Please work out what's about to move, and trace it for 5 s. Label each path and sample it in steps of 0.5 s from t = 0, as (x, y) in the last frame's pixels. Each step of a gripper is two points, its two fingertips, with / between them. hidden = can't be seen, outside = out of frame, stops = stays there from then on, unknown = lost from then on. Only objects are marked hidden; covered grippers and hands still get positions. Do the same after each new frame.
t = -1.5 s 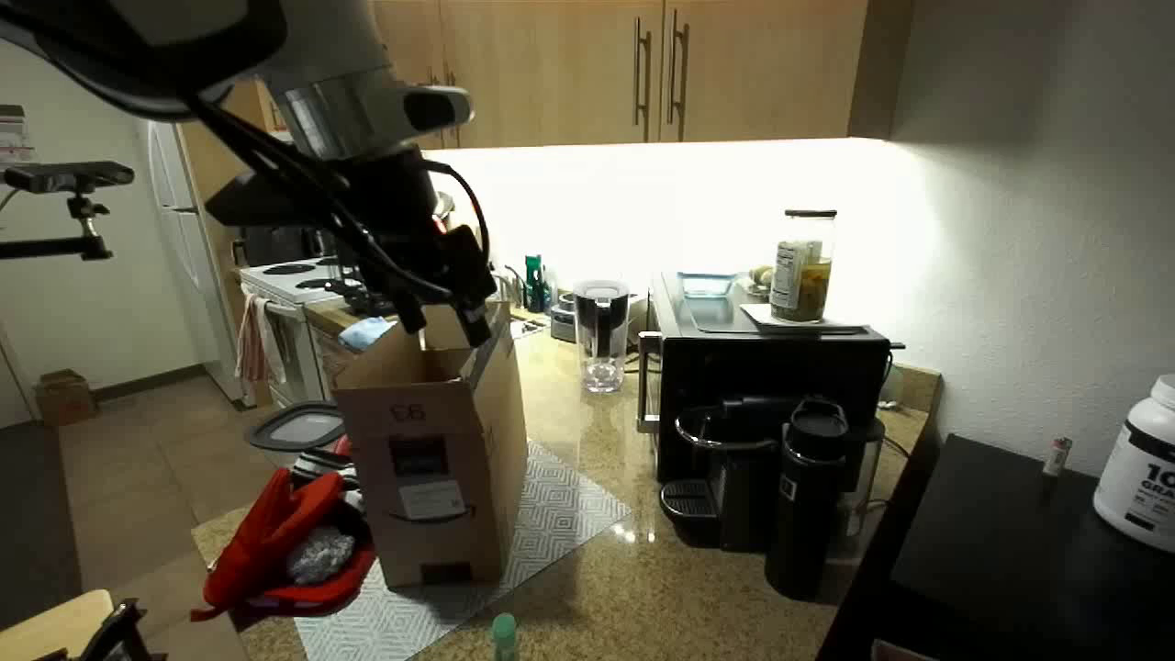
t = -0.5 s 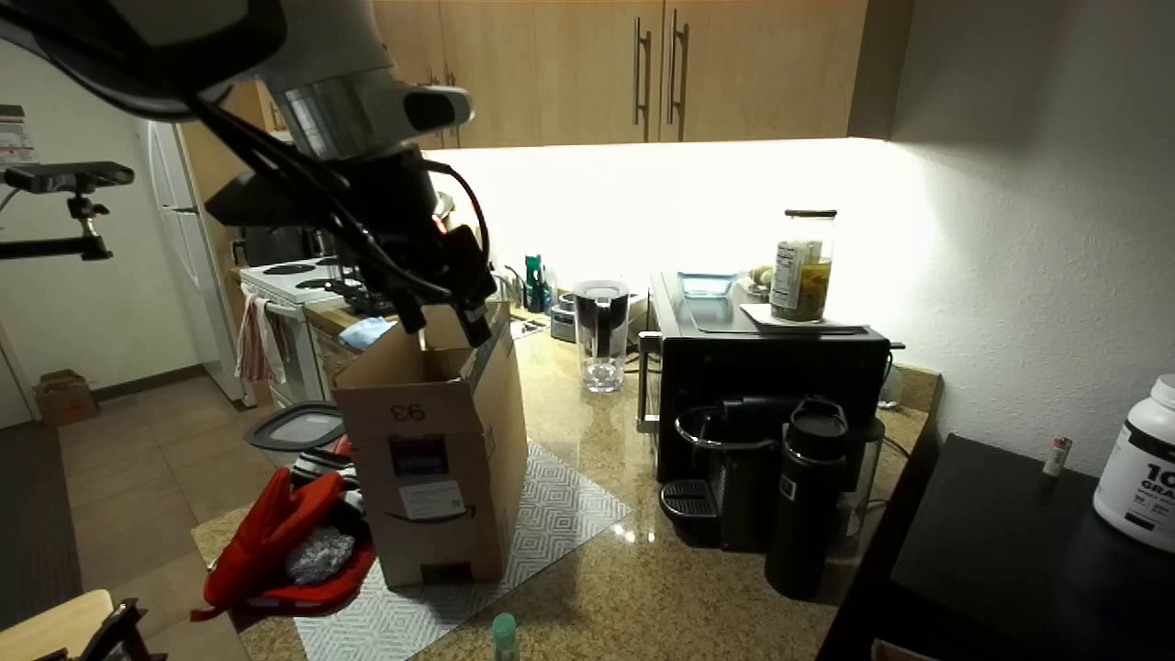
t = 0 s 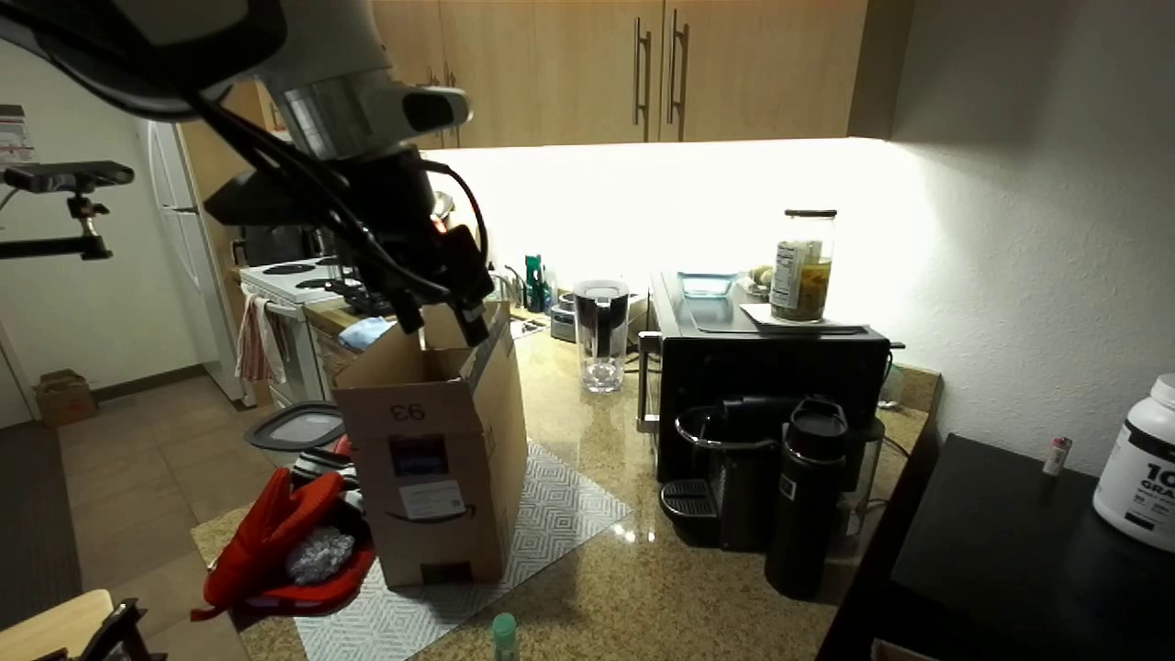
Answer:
gripper: (477, 343)/(419, 332) (431, 327)/(379, 319) (411, 303)/(376, 294) (400, 305)/(379, 294) (403, 296)/(389, 282) stops

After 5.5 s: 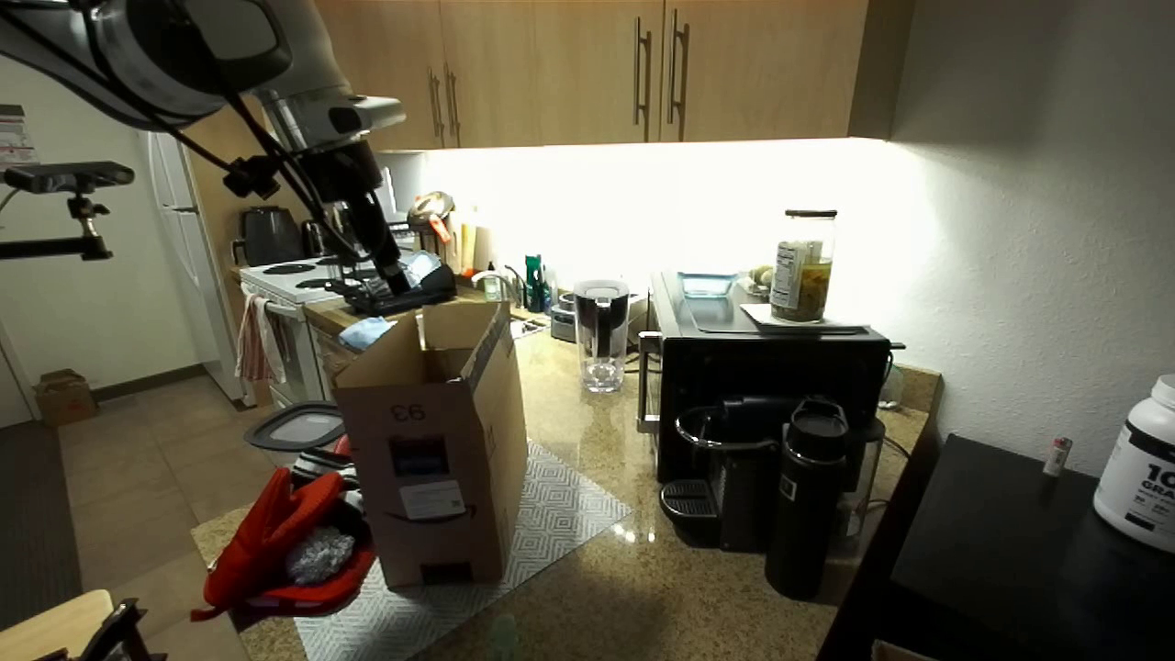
gripper: (402, 293)/(391, 279) (402, 293)/(391, 279) (402, 293)/(391, 279) (404, 296)/(393, 282) (436, 305)/(433, 288) (444, 299)/(441, 285) (461, 315)/(459, 304) (470, 338)/(468, 326) (459, 332)/(451, 322) (468, 342)/(458, 332) (468, 351)/(458, 341)

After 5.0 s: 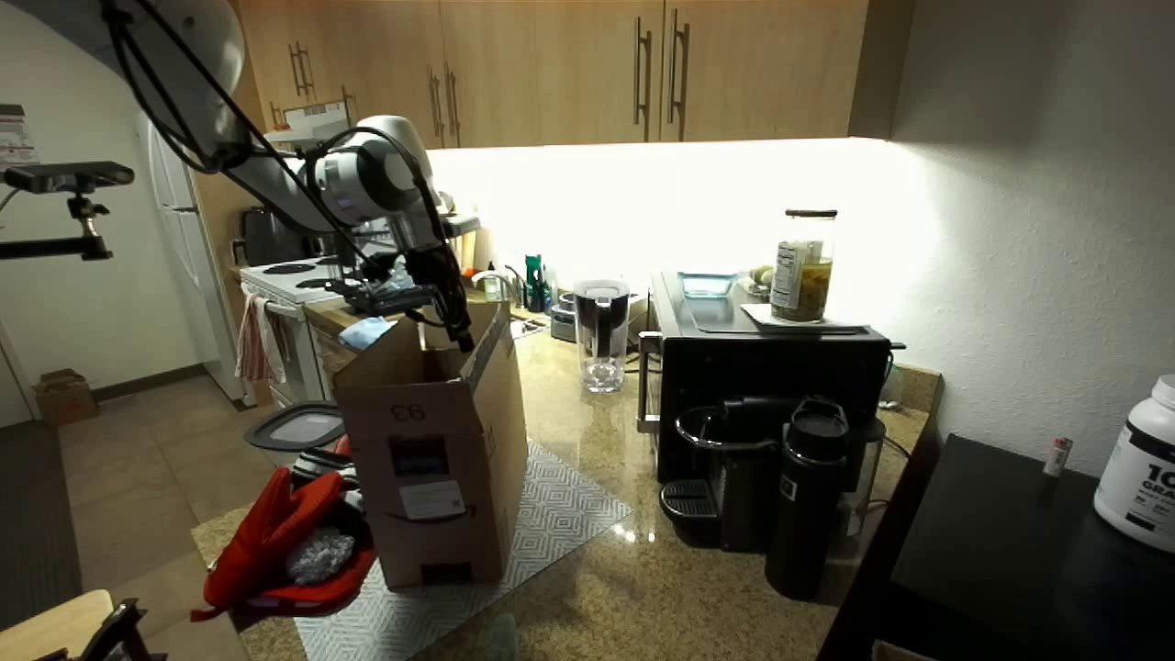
open cardboard box: (433, 446) (433, 446) (433, 446) (433, 446) (433, 446) (435, 446) (455, 443) (474, 440) stops
gripper: (468, 351)/(458, 341) (477, 367)/(465, 357) (479, 382)/(466, 371) (476, 393)/(462, 379) (479, 394)/(463, 379) (475, 391)/(464, 381) (476, 381)/(472, 378) (473, 360)/(473, 360) (480, 326)/(480, 326) (475, 324)/(468, 319) (486, 322)/(472, 313)

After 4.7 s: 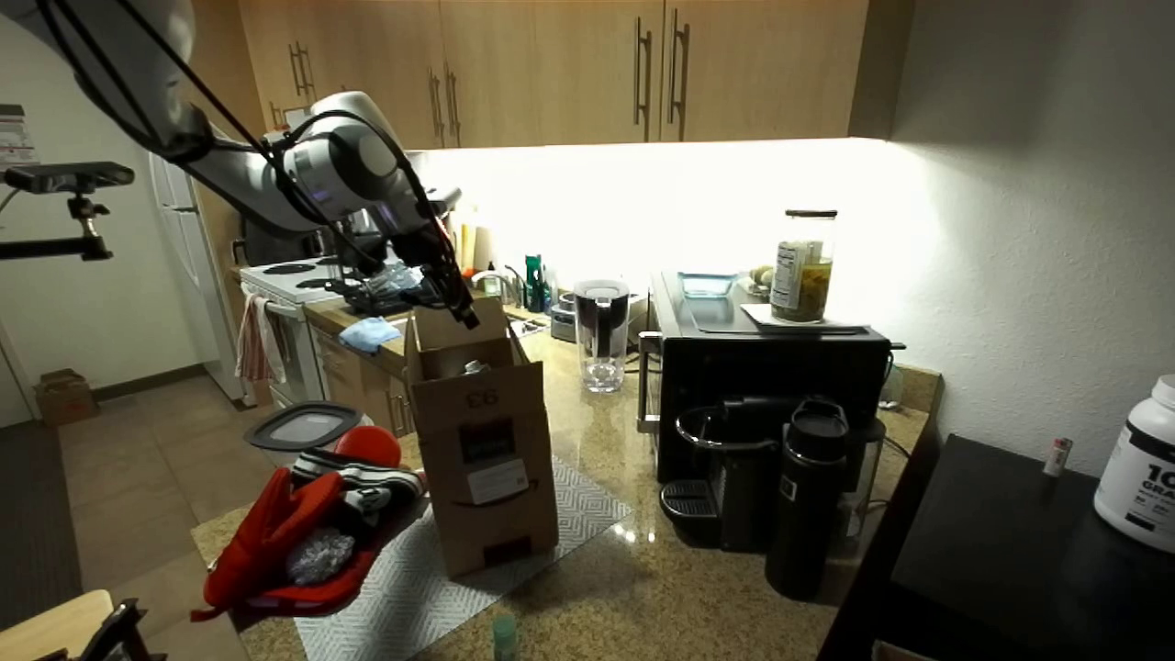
gripper: (474, 327)/(464, 320) (502, 317)/(483, 308) (519, 314)/(490, 308) (515, 322)/(485, 316) (520, 319)/(490, 313) (527, 287)/(497, 282) (505, 283)/(475, 279) (488, 305)/(461, 300) (495, 313)/(469, 308) (505, 317)/(478, 314) (501, 319)/(475, 316)

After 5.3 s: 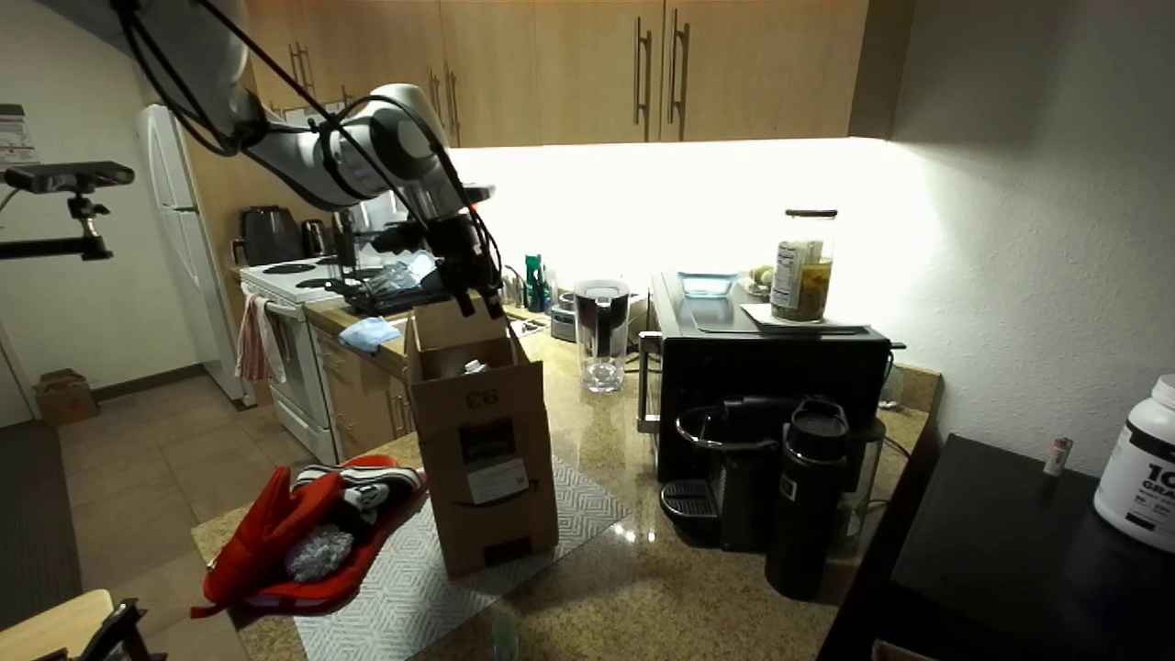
gripper: (497, 318)/(472, 316) (492, 326)/(470, 323) (496, 348)/(478, 343) (493, 349)/(476, 344) (489, 351)/(472, 345) (488, 356)/(472, 348) (490, 357)/(474, 348) (490, 359)/(475, 349) (496, 356)/(482, 347) stops

